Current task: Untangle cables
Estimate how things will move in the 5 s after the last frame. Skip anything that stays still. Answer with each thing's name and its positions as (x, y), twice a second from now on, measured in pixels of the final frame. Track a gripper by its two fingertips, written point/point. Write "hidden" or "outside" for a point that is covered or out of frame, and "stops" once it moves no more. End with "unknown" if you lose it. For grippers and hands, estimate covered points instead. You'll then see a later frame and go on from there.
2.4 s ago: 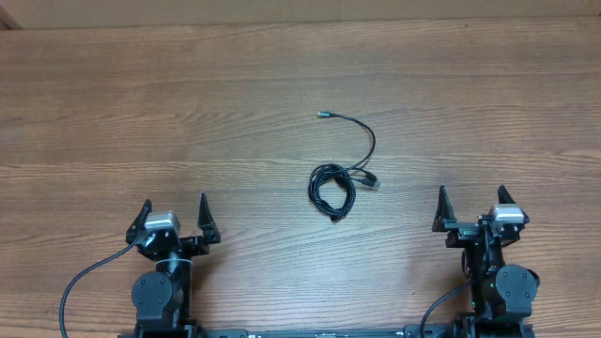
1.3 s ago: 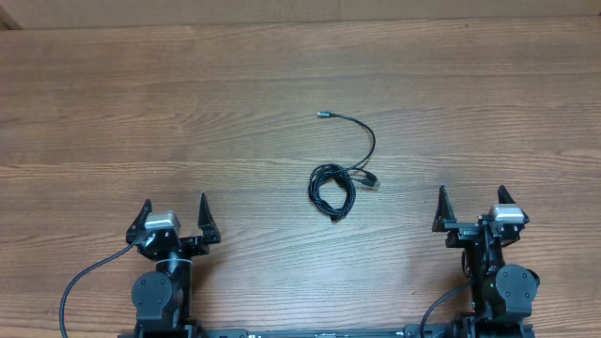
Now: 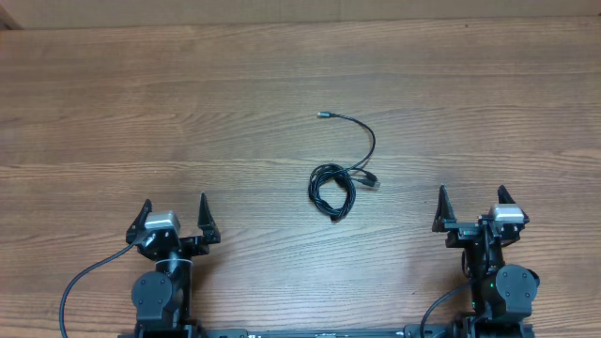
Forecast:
robot's left gripper: (152, 202)/(202, 196) (152, 202)/(202, 196) (147, 200)/(198, 193) (149, 199)/(200, 193) (169, 198)/(218, 199) (171, 199)/(221, 204) (181, 202)/(229, 209) (190, 201)/(236, 204) (216, 221)/(255, 214) (226, 236)/(253, 224) (246, 216)/(278, 211)

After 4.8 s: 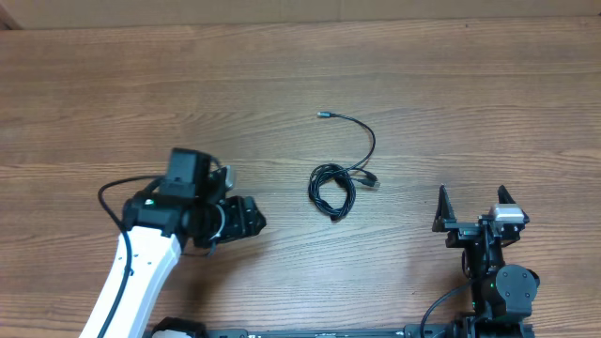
coiled black cable bundle: (340, 178) (340, 178) (340, 178) (340, 178) (340, 178) (340, 178) (335, 188) (319, 191) (280, 173) (256, 174) (275, 198)
robot's left gripper: (236, 230)/(265, 222) (260, 204)/(292, 199) (259, 171)/(295, 166) (271, 159)/(308, 159) (285, 158)/(315, 162) (305, 172)/(323, 178) (315, 189)/(316, 189) (299, 195)/(299, 195) (270, 163)/(271, 163) (214, 171)/(214, 171) (263, 209)/(264, 208)

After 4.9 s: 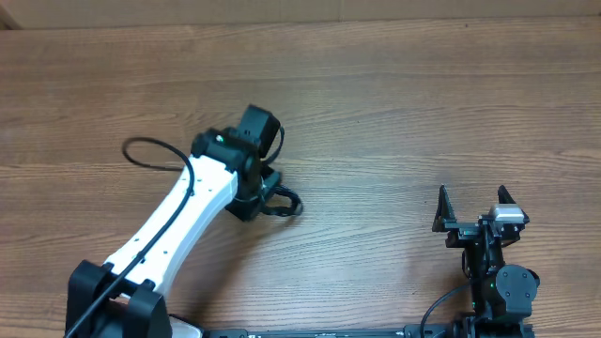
coiled black cable bundle: (275, 195) (272, 208) (272, 208) (272, 208) (276, 211) (281, 216) (289, 223) (304, 230) stops
robot's left gripper: (259, 203)/(259, 203) (258, 223)/(269, 210) (249, 205)/(273, 205) (249, 212)/(270, 219) (258, 225)/(258, 225) (259, 227)/(259, 227) (268, 236)/(268, 236) (290, 243)/(290, 243) (294, 240)/(306, 236) (285, 228)/(311, 219) (246, 246)/(278, 237)
robot's right gripper: (445, 188)/(498, 188) (445, 188)/(498, 188) (445, 188)/(498, 188) (445, 188)/(498, 188) (445, 188)/(498, 188) (445, 188)/(498, 188) (445, 188)/(498, 188) (440, 188)/(493, 186) (405, 208)/(426, 199) (411, 213)/(434, 211) (411, 213)/(436, 221)

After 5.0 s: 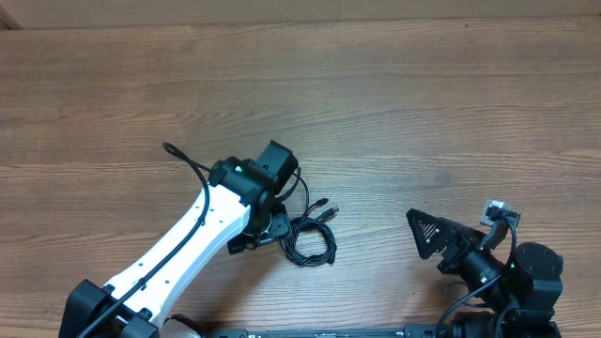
coiled black cable bundle: (306, 231) (304, 231) (298, 236) (301, 231) (307, 224) (306, 216) (280, 207) (300, 223) stops
robot's left gripper: (246, 246)/(278, 237) (267, 259)/(292, 254) (277, 253)/(278, 253) (296, 235)/(296, 234) (294, 237)/(294, 237) (278, 217)/(278, 217) (251, 212)/(251, 212) (271, 224)/(271, 224) (267, 222)/(267, 222) (257, 218)/(258, 218) (264, 221)/(264, 221)
robot's right gripper: (411, 213)/(436, 221) (402, 227)/(426, 235) (401, 228)/(425, 237) (402, 228)/(426, 238) (402, 229)/(425, 238) (394, 220)/(409, 246) (355, 209)/(369, 237) (320, 195)/(331, 226) (317, 204)/(317, 204) (307, 207)/(307, 207) (316, 197)/(316, 197)

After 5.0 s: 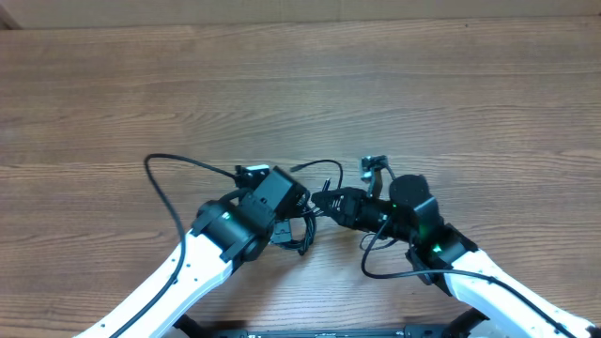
coiled black cable bundle: (300, 218) (308, 215) (324, 217) (322, 212) (324, 212) (319, 212) (301, 213) (287, 214) (290, 216) stops
robot's left gripper: (264, 221)/(264, 221) (278, 215)/(278, 215) (300, 218)/(300, 218) (296, 213)/(296, 213) (318, 204)/(319, 204) (318, 203)/(318, 203) (277, 203)/(277, 203) (274, 207)/(274, 207) (278, 209)/(278, 208) (280, 210)/(280, 209) (283, 212)/(283, 212)
robot's right gripper: (316, 197)/(316, 197) (324, 209)/(324, 209) (334, 200)/(334, 200) (328, 212)/(328, 212) (319, 214)/(319, 214) (310, 212)/(327, 216) (315, 210)/(349, 218) (321, 219)/(351, 241) (319, 213)/(337, 253) (302, 213)/(309, 242) (304, 223)/(304, 224)

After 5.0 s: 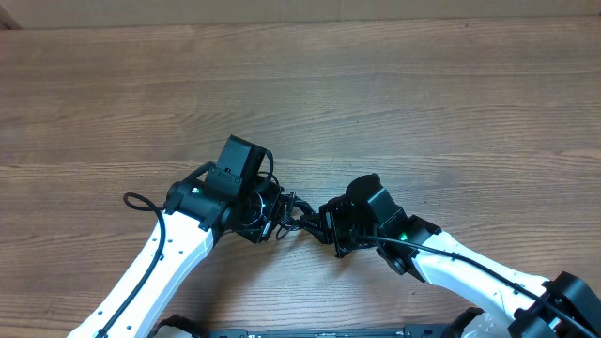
coiled black cable bundle: (293, 215) (295, 212) (296, 208) (295, 211) (296, 214) (297, 216) (298, 218) (299, 212) (306, 210) (310, 223) (310, 231)
robot's left gripper: (283, 212)/(283, 212) (259, 217)/(289, 195) (250, 225)/(272, 218) (259, 221)/(282, 217) (253, 213)/(278, 191) (259, 235)/(278, 200) (282, 211)/(282, 210) (264, 194)/(264, 194) (299, 185)/(299, 185) (305, 201)/(306, 201) (305, 207)/(306, 207)
robot's right gripper: (304, 223)/(304, 224) (306, 221)/(306, 221) (324, 199)/(324, 199) (316, 204)/(316, 204) (316, 204)/(316, 205) (315, 207)/(315, 207) (314, 209)/(314, 209) (322, 213)/(322, 213) (327, 214)/(327, 214) (323, 219)/(323, 219) (323, 220)/(323, 220)

